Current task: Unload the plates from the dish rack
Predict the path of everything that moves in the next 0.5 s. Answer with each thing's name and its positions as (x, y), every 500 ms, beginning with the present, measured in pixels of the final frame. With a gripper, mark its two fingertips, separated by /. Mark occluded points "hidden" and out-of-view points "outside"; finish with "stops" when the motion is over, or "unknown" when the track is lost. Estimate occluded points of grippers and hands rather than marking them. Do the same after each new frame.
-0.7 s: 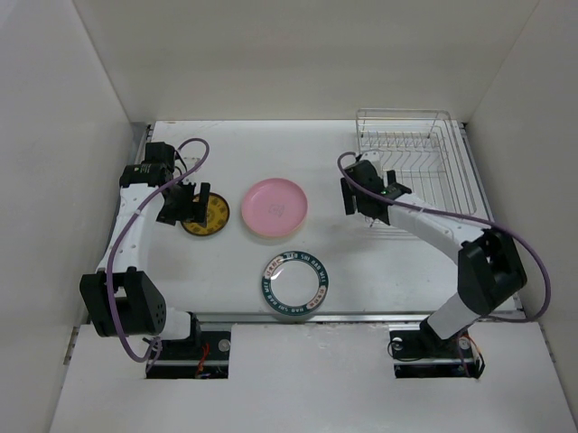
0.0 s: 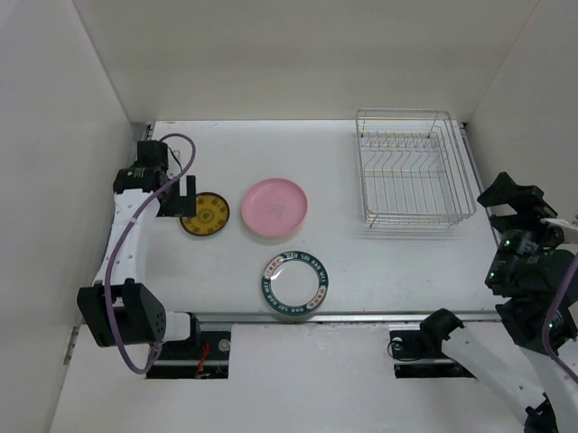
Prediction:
robot's left gripper: (151, 217)/(189, 216) (66, 220)/(106, 200)
robot's right gripper: (504, 170)/(534, 197) (530, 186)/(558, 214)

